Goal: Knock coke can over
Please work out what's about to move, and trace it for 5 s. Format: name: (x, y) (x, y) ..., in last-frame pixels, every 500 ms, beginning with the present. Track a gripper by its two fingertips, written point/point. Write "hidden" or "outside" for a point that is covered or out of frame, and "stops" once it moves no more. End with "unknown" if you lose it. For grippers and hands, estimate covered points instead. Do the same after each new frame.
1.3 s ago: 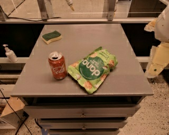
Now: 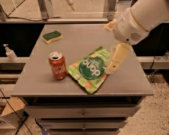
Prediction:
red coke can: (58, 66) (58, 66) (58, 66) (58, 66) (58, 66) (58, 66) (54, 66) (57, 61) (62, 52) (66, 49) (71, 45)
robot gripper: (107, 72)/(104, 28) (104, 73)/(101, 29) (98, 75)/(96, 34) (85, 77)/(83, 39) (71, 80)/(70, 44) (58, 82)/(58, 50) (48, 78)/(50, 55) (51, 69)/(53, 50) (57, 59)/(57, 42) (63, 56)/(63, 42) (69, 54)/(70, 42)

